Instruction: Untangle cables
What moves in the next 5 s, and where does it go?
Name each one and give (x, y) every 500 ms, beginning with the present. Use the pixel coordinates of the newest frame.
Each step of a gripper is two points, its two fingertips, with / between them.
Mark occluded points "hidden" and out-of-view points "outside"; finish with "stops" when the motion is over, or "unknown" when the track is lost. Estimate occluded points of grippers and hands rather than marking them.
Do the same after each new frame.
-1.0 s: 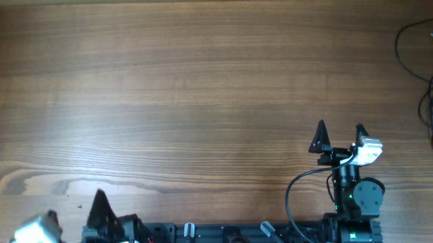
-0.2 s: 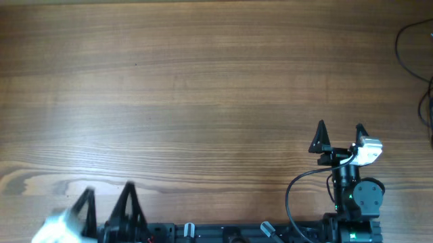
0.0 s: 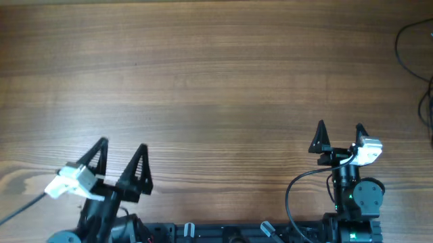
robot's left gripper: (106, 139)/(142, 144) (96, 122)/(124, 121) (101, 126)/(128, 119) (109, 133)/(139, 125) (109, 133)/(139, 125) (108, 133)/(140, 126) stops

